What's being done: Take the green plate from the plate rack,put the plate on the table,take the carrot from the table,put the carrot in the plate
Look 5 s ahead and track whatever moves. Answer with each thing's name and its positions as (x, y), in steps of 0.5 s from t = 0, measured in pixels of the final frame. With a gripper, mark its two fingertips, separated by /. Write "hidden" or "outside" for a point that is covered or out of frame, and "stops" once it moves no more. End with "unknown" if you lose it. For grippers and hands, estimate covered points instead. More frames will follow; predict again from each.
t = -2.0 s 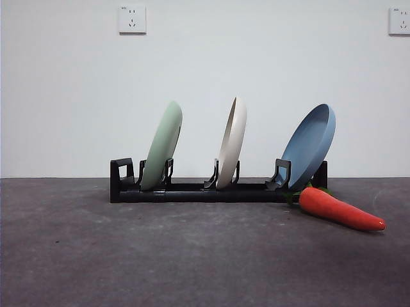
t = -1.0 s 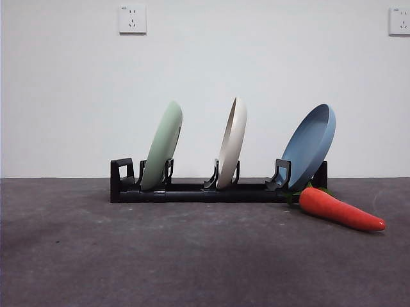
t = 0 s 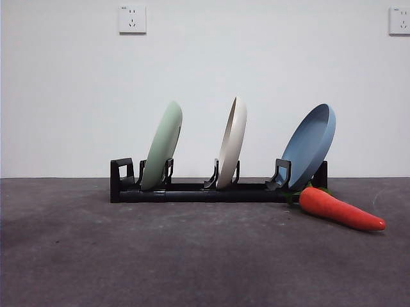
green plate: (161, 146) (161, 146) (161, 146) (161, 146) (162, 136) (157, 85) (141, 66) (158, 156) (187, 224) (188, 228) (188, 228)
left gripper: outside (124, 51)/(162, 28) (149, 98)/(186, 91) (153, 124)/(185, 122) (173, 113)/(179, 115) (172, 77)/(178, 79) outside (178, 151)/(181, 162) (198, 237)/(202, 257) (202, 200)/(212, 228) outside
right gripper: outside outside outside outside outside outside outside outside outside (366, 37)/(405, 57) (312, 149)/(363, 160)

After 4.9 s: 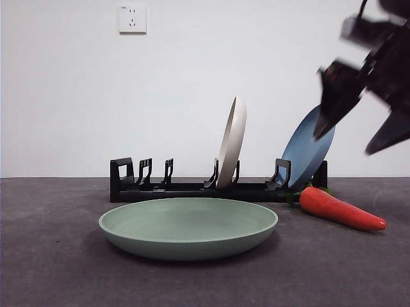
orange carrot with green leaves: (337, 209) (337, 209) (331, 196) (282, 151) (197, 219) (191, 221) stops
right gripper: (315, 139)/(366, 153) (300, 208)/(341, 203) (305, 203)/(326, 195) (256, 156)/(280, 150) (171, 223)/(201, 215) (178, 186)/(226, 191) (263, 42)/(327, 87) outside outside outside outside

